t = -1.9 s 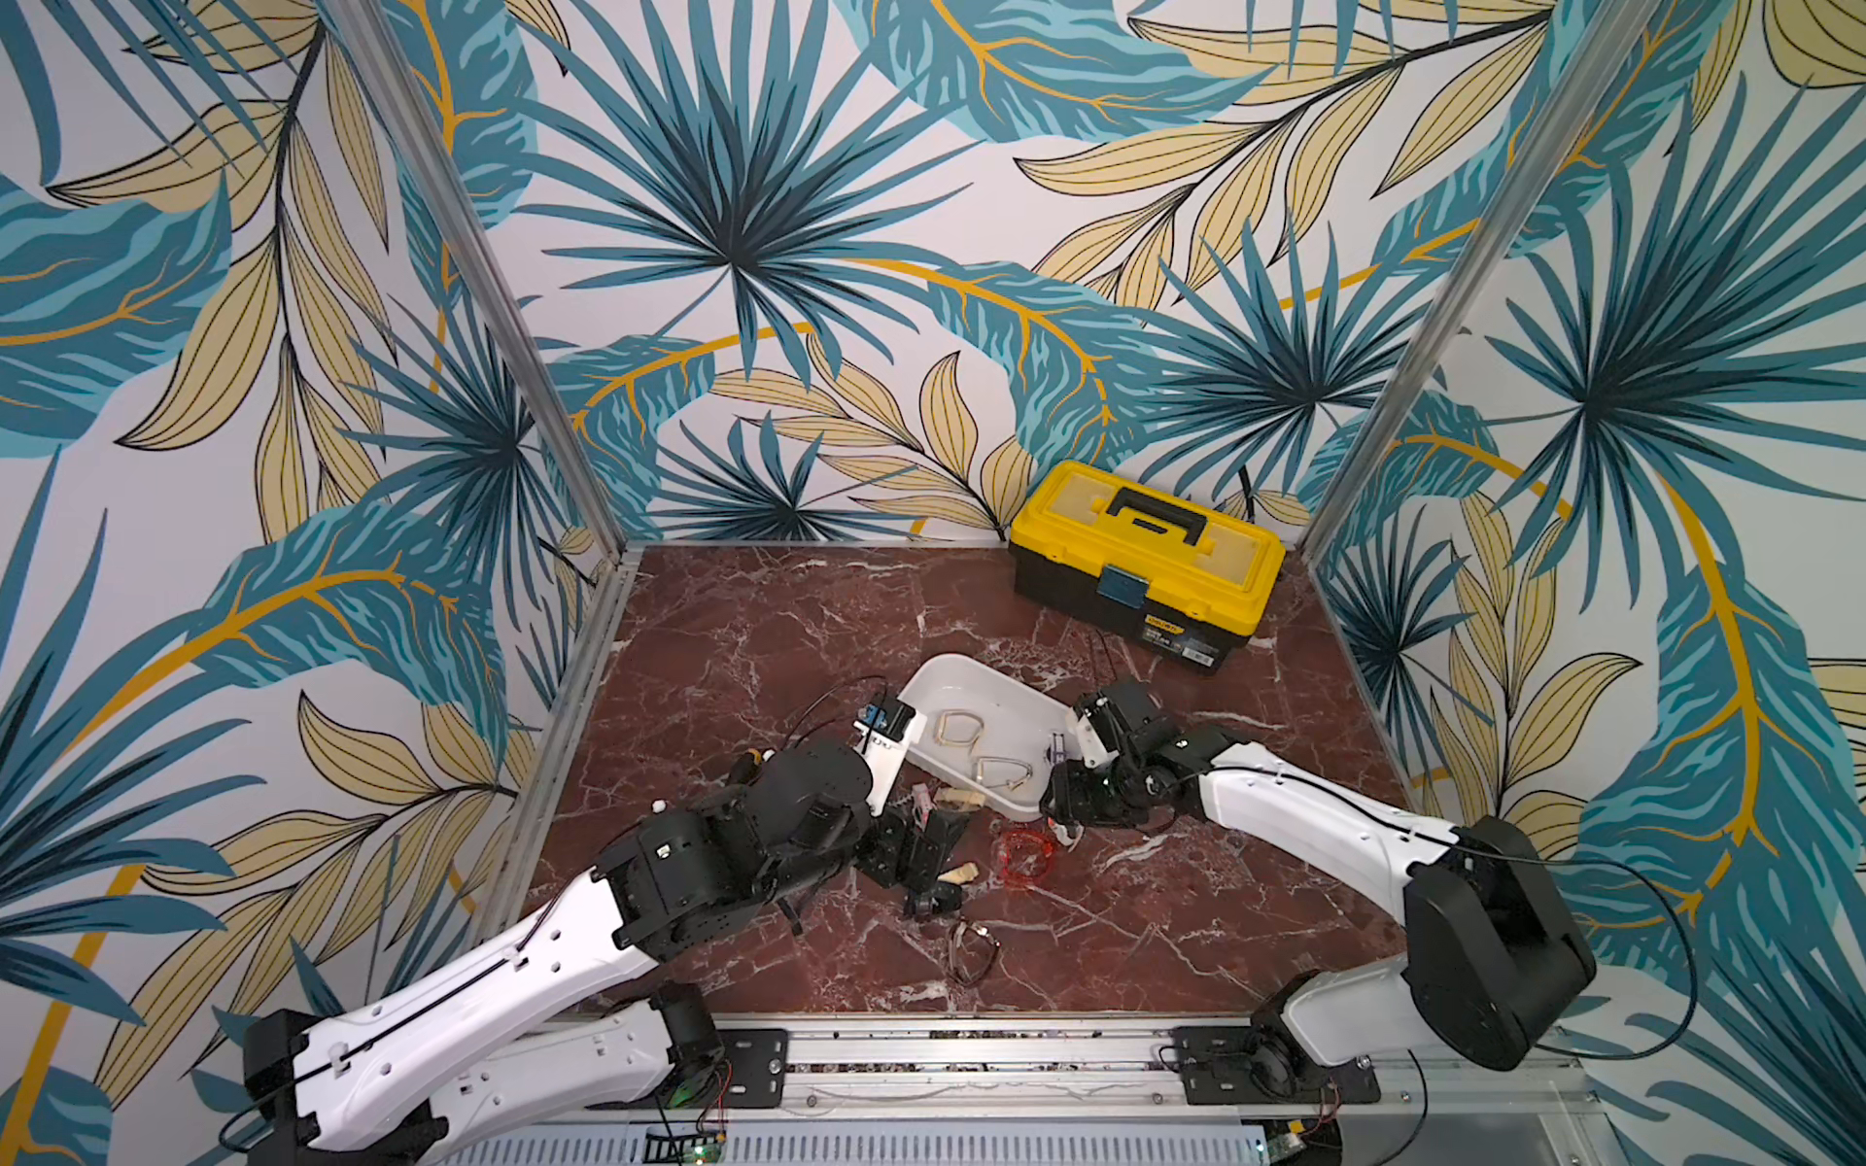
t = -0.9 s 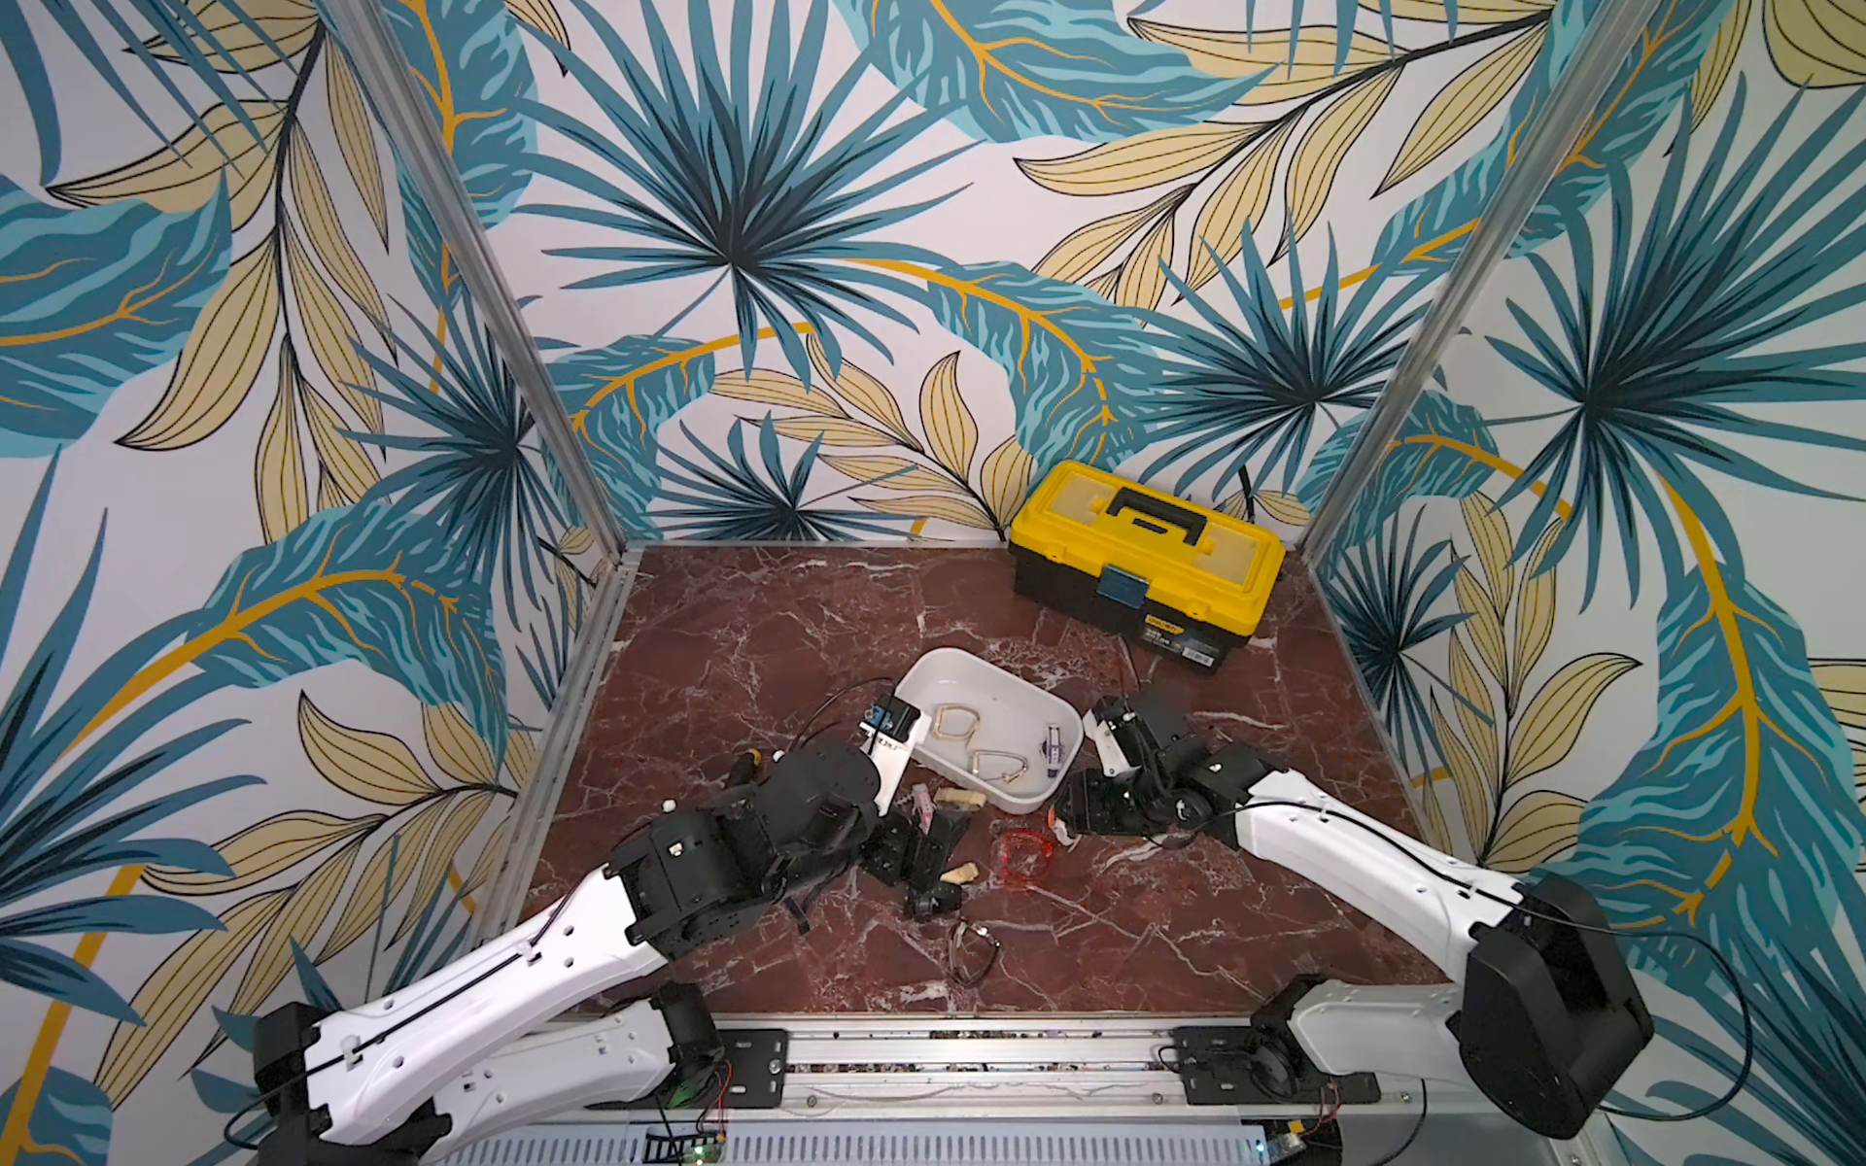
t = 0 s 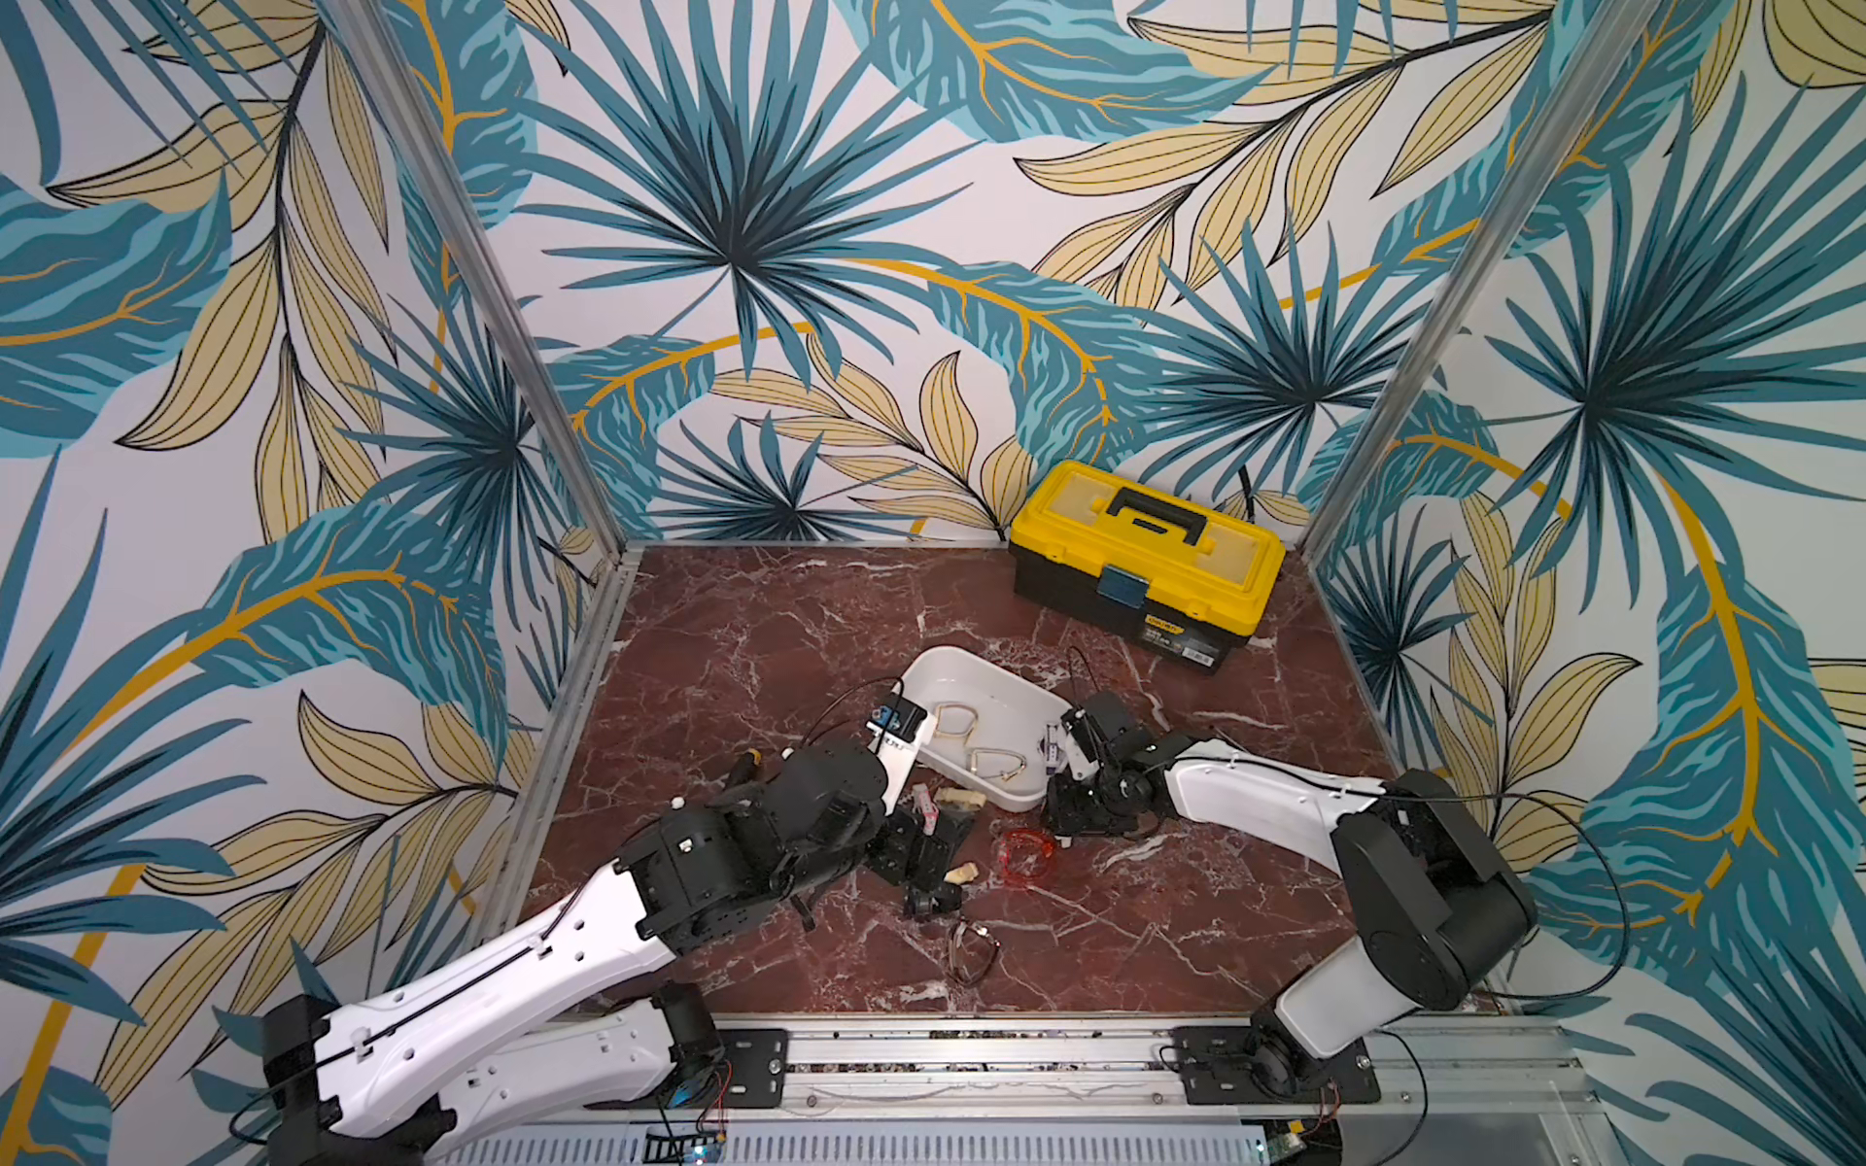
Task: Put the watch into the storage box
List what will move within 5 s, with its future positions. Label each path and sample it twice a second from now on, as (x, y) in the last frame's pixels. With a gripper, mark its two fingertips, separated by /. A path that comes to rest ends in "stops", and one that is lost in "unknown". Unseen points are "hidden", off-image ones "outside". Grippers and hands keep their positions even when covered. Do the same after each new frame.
white and orange watch: hidden hidden (1070, 758) hidden hidden hidden hidden (1009, 724) stops
left gripper: (974, 819)/(953, 807) (983, 822)/(959, 810) (970, 816)/(949, 806) (959, 810)/(938, 803) (953, 807)/(933, 802) (953, 807)/(933, 802) (963, 817)/(942, 807) (950, 826)/(938, 804) (903, 827)/(899, 794) (871, 827)/(868, 795) (868, 823)/(861, 796)
right gripper: (1047, 822)/(1058, 834) (1044, 813)/(1055, 822) (1063, 780)/(1072, 793) (1024, 736)/(1036, 746) (973, 703)/(989, 709) (968, 708)/(994, 714) (989, 695)/(1013, 710) (1021, 726)/(1049, 753) (1062, 802)/(1101, 843) (1065, 819)/(1109, 860) (1064, 819)/(1108, 860)

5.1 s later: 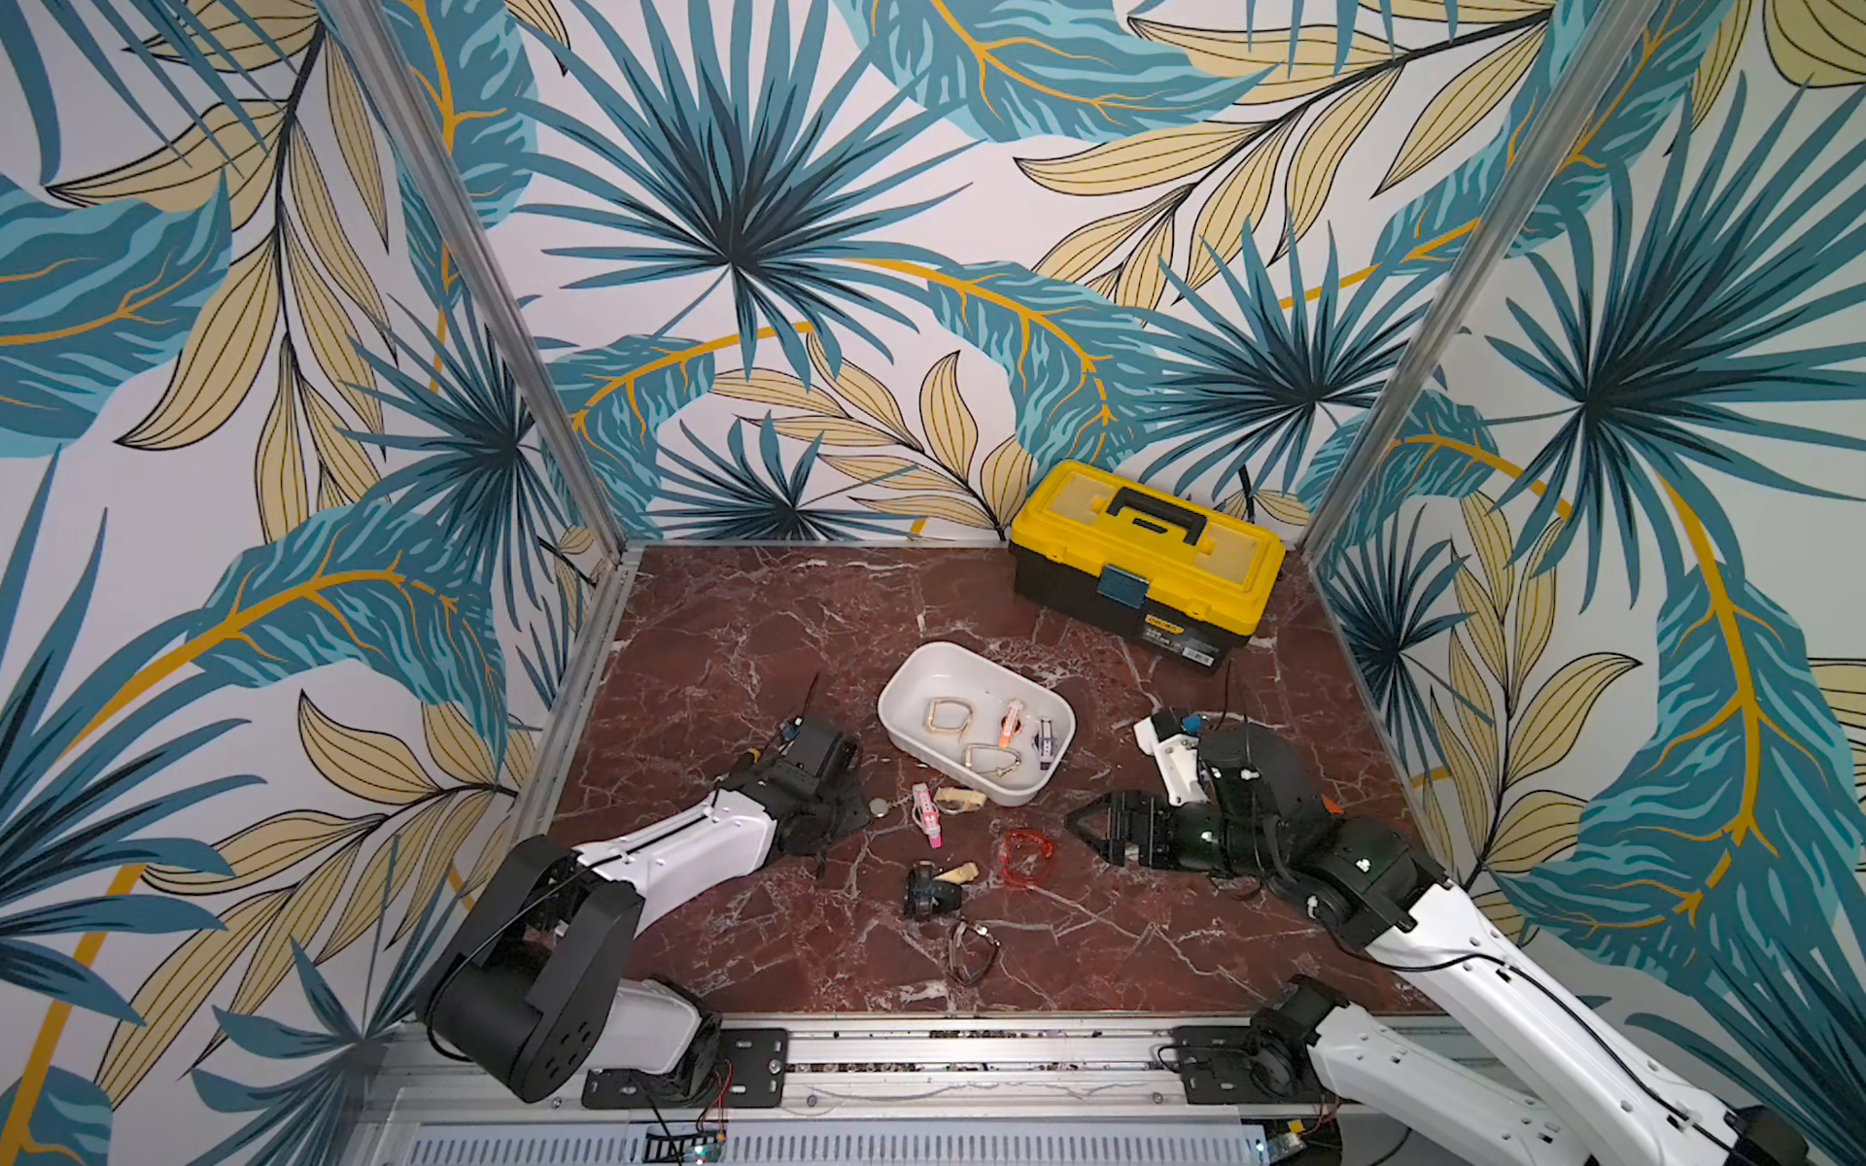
thin tan-strap watch: (881, 807) (881, 807) (883, 807) (872, 810) (860, 772) (950, 723) (970, 742) (984, 746) stops
left gripper: (869, 822)/(860, 796) (871, 820)/(863, 796) (869, 816)/(866, 802) (857, 816)/(854, 805) (845, 778)/(843, 767) (928, 715)/(927, 704) (963, 725)/(963, 710) (998, 712)/(1003, 679) (948, 817)/(971, 774) (874, 907)/(905, 836) (866, 912)/(898, 837)
right gripper: (1064, 819)/(1108, 860) (1059, 824)/(1103, 865) (1047, 819)/(1093, 860) (1041, 816)/(1088, 857) (1038, 816)/(1085, 854) (1038, 816)/(1085, 851) (1043, 813)/(1087, 854) (1038, 819)/(1079, 854) (1005, 884)/(1041, 914) (951, 914)/(981, 951) (956, 933)/(983, 971)

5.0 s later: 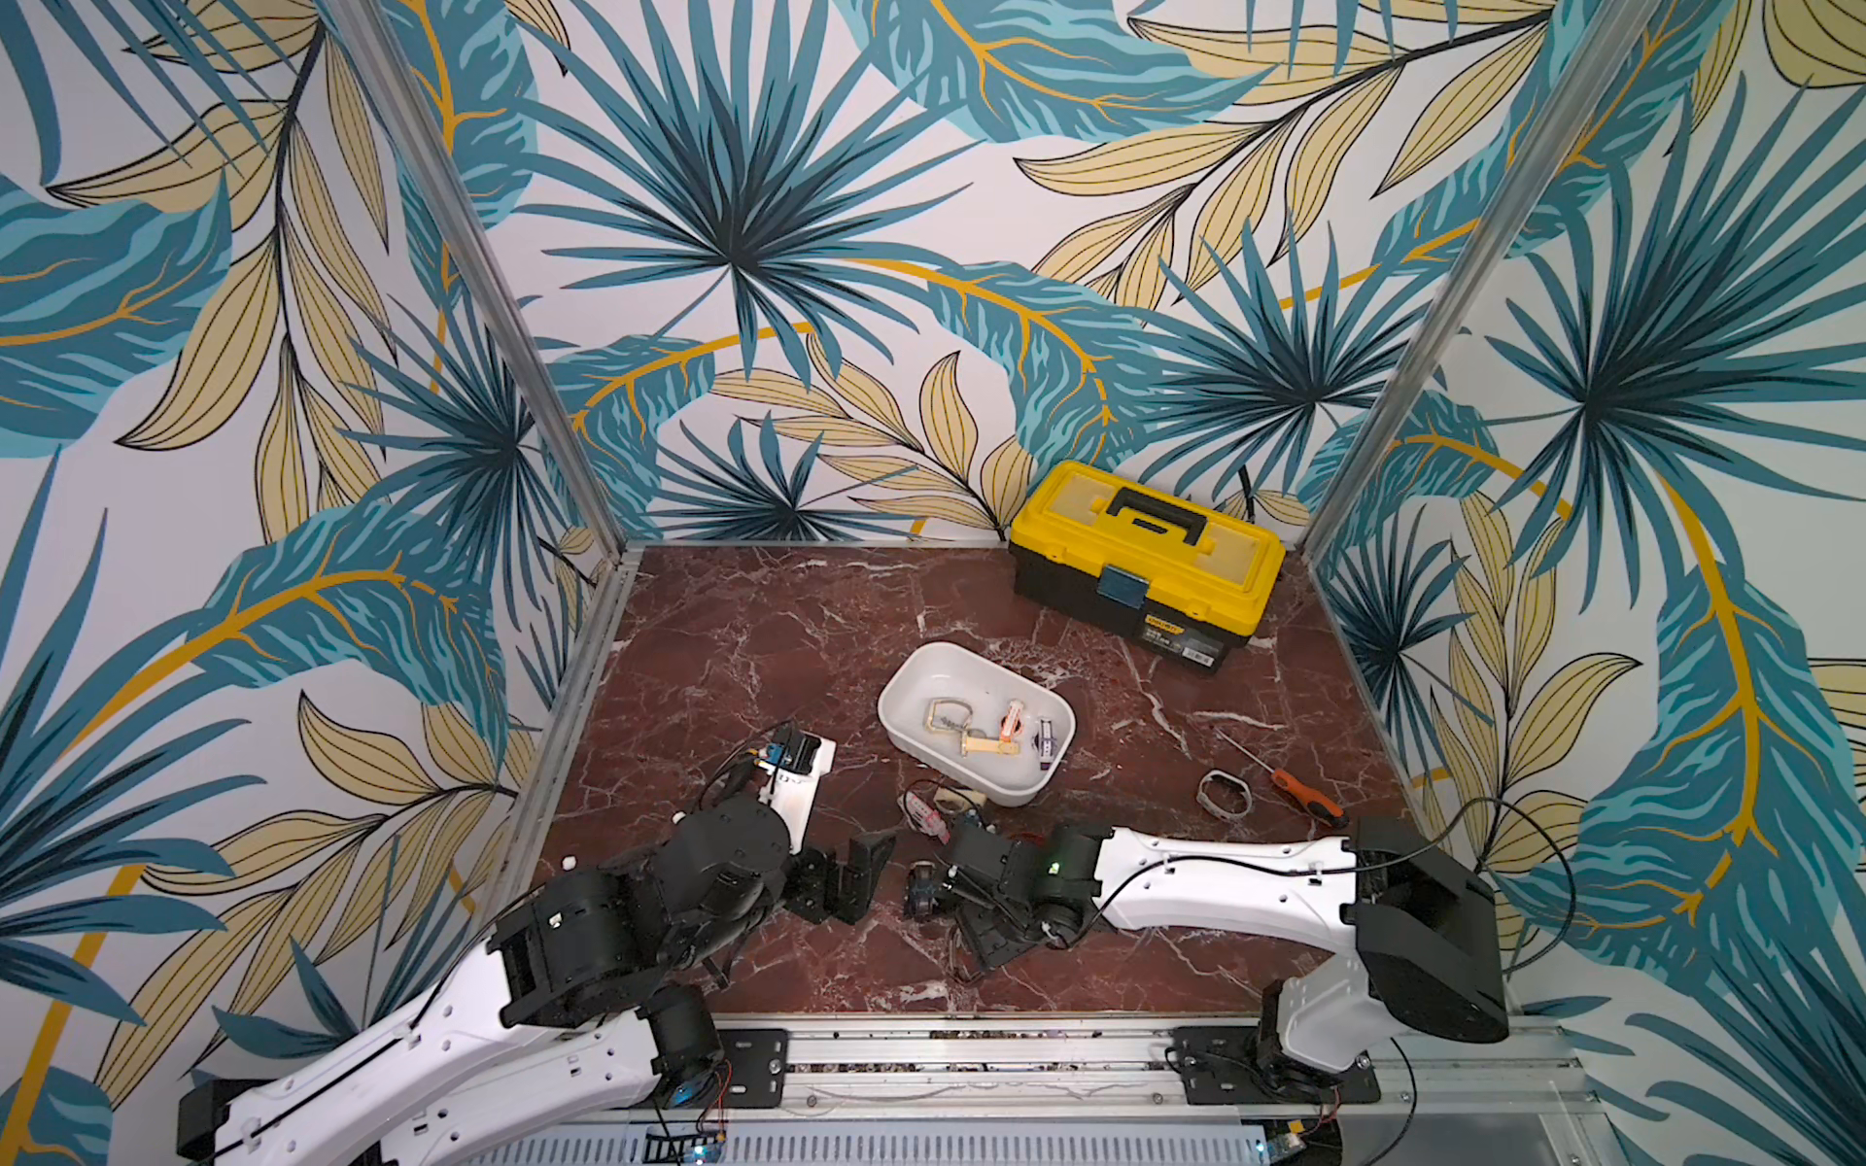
dark brown watch: (974, 953) (974, 953) (974, 953) hidden (1015, 772) hidden hidden hidden (1026, 743) stops
left gripper: (866, 912)/(898, 837) (866, 912)/(898, 834) (866, 909)/(898, 831) (866, 907)/(898, 831) (869, 907)/(898, 831) (869, 907)/(898, 831) (883, 906)/(904, 833) (918, 905)/(920, 837) (940, 897)/(939, 840) (937, 866)/(948, 821) (920, 825)/(932, 787)
right gripper: (956, 933)/(983, 971) (953, 939)/(977, 968) (959, 944)/(977, 965) (1023, 895)/(1038, 912) (1005, 755)/(1020, 770) (1005, 747)/(1023, 759) (1003, 747)/(1026, 762) (1010, 743)/(1034, 765) (1033, 767)/(1057, 799) (1060, 821)/(1089, 863) (1057, 847)/(1099, 892)

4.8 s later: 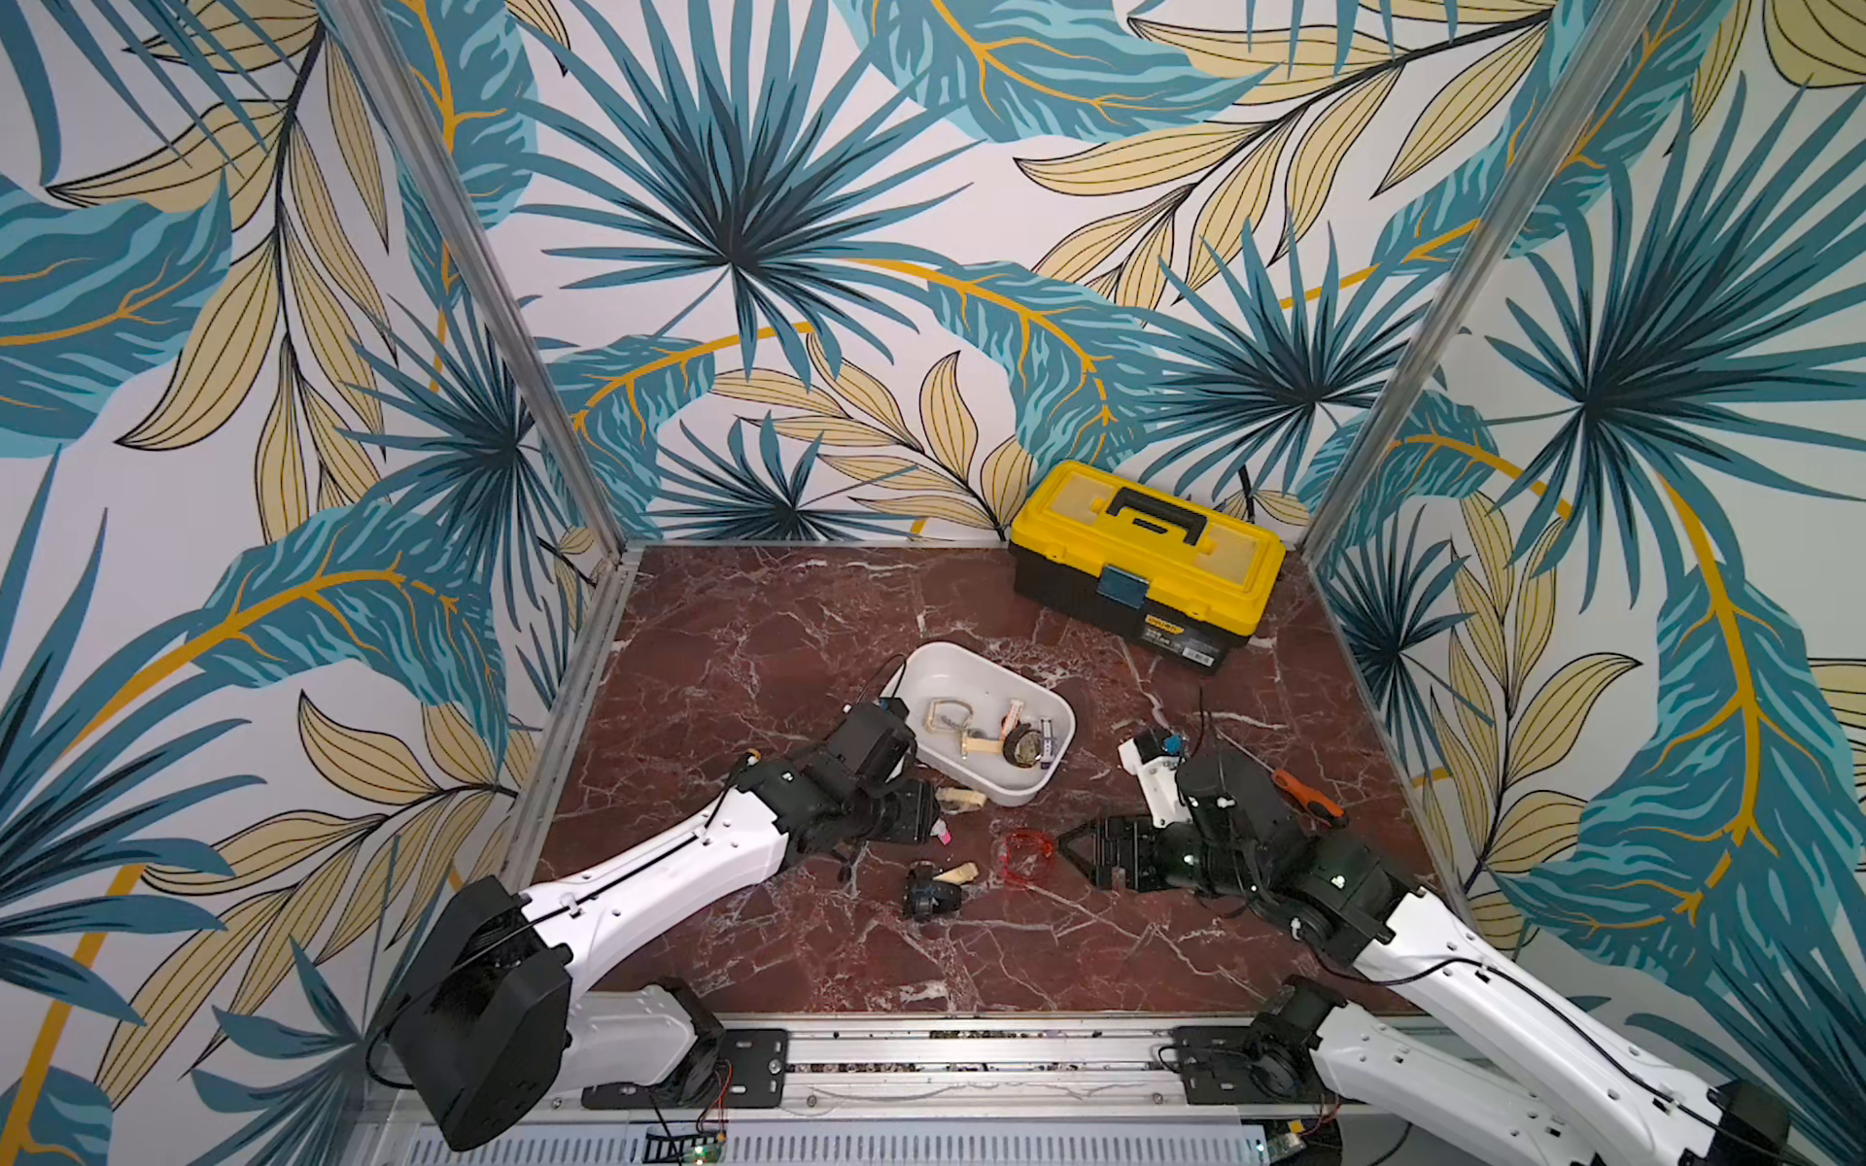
left gripper: (930, 837)/(939, 793) (904, 807)/(921, 778) (898, 831)/(922, 799) (898, 833)/(924, 799) (901, 834)/(930, 802) (905, 832)/(928, 804) (908, 826)/(922, 808) (897, 813)/(906, 802) (919, 734)/(928, 723) (926, 726)/(936, 721) (933, 717)/(945, 720)

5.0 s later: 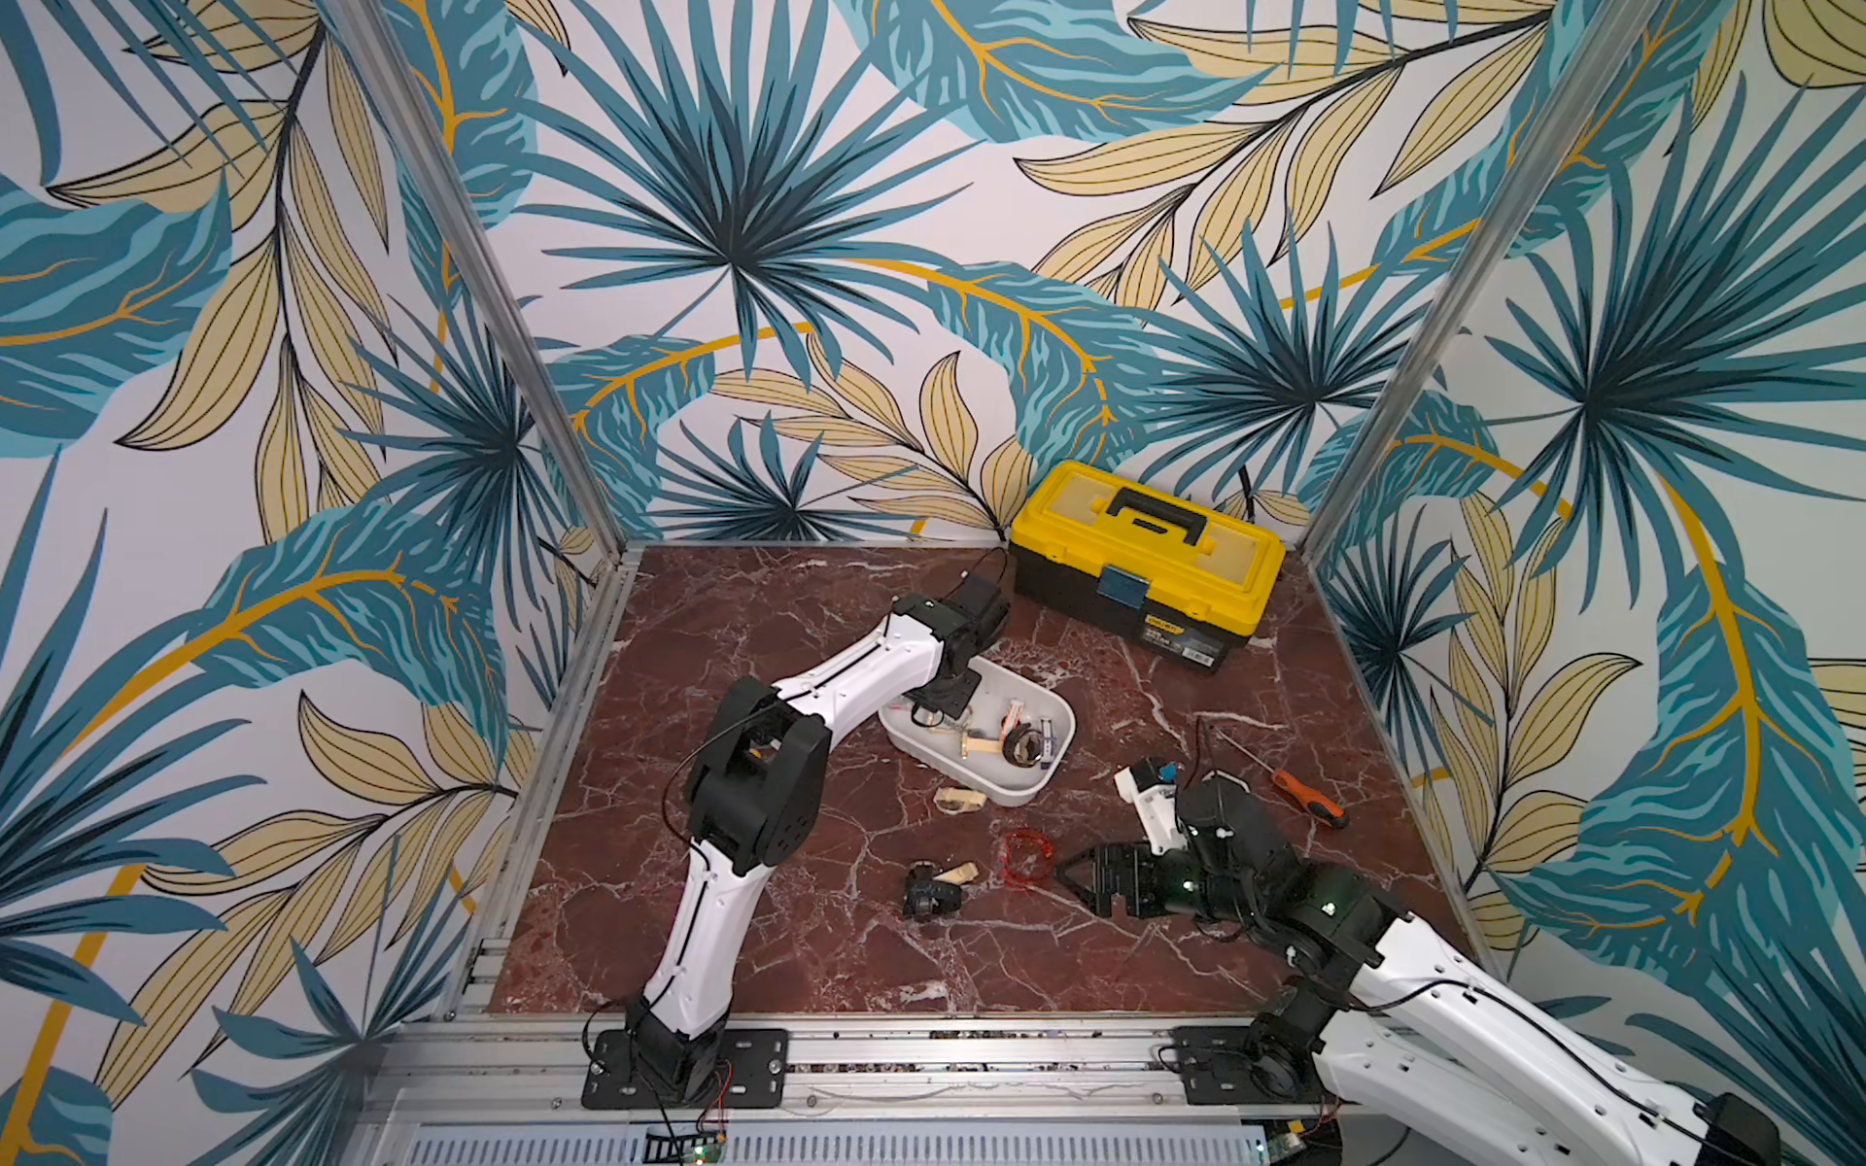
beige watch: (956, 874) (956, 874) (956, 874) (956, 874) (956, 874) (956, 874) (948, 878) hidden hidden (924, 892) (924, 894)
chunky black watch: (930, 895) (930, 895) (930, 895) (930, 895) (930, 895) (930, 895) (922, 893) (906, 887) (895, 882) stops
left gripper: (933, 717)/(945, 720) (929, 716)/(950, 723) (925, 714)/(955, 725) (927, 777)/(956, 733) (873, 895)/(910, 833) (865, 928)/(903, 864) stops
right gripper: (1055, 869)/(1099, 912) (1053, 866)/(1097, 910) (1050, 863)/(1094, 907) (1003, 840)/(1040, 876) (959, 843)/(989, 876) (962, 869)/(989, 905) (953, 880)/(980, 919) (929, 890)/(955, 929) stops

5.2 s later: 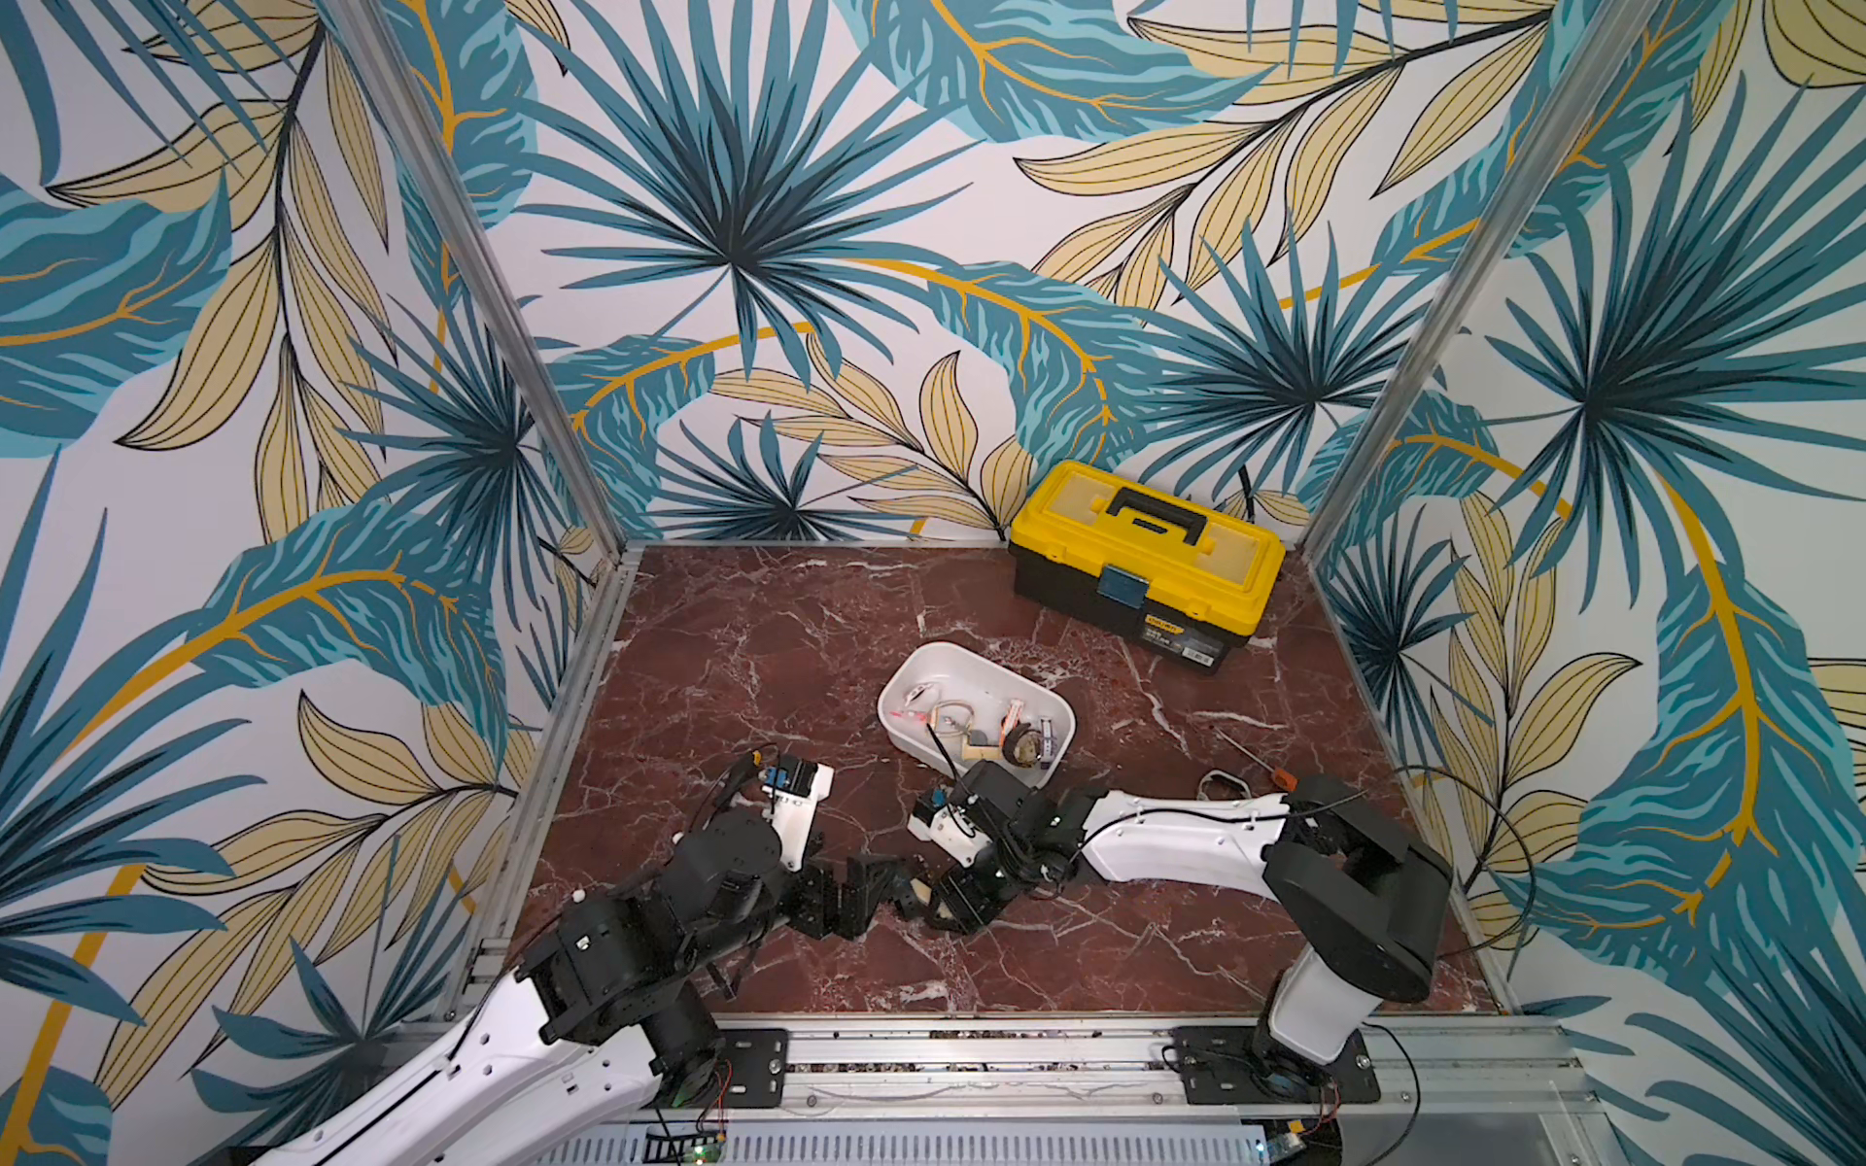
beige watch: (924, 895) (933, 912) (938, 910) (981, 881) hidden hidden hidden hidden (1002, 713) stops
left gripper: (863, 930)/(892, 863) (863, 930)/(892, 863) (863, 930)/(892, 860) (863, 928)/(890, 858) (863, 926)/(890, 856) (863, 925)/(891, 855) (863, 924)/(892, 854) (865, 922)/(894, 854) (881, 929)/(913, 866) (918, 950)/(956, 895) (948, 974)/(988, 918)
right gripper: (924, 898)/(956, 936) (924, 898)/(948, 921) (929, 900)/(950, 921) (974, 873)/(992, 893) (979, 827)/(995, 845) (970, 780)/(986, 792) (962, 732)/(977, 740) (966, 733)/(990, 742) (1021, 753)/(1052, 765) (1152, 799)/(1190, 819) (1184, 802)/(1230, 831)

